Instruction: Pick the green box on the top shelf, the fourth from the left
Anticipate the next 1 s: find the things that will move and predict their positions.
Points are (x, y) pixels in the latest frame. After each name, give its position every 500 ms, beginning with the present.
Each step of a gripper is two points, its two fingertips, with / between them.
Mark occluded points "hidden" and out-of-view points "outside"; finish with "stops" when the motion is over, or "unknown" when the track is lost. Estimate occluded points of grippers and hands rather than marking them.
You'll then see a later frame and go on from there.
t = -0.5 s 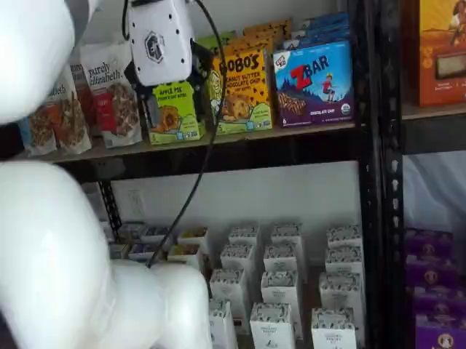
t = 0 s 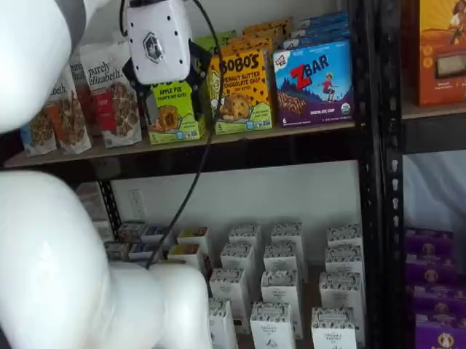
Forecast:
white gripper with black fingers: (151, 124)/(198, 119) (146, 120)/(192, 113) (143, 113)/(186, 104)

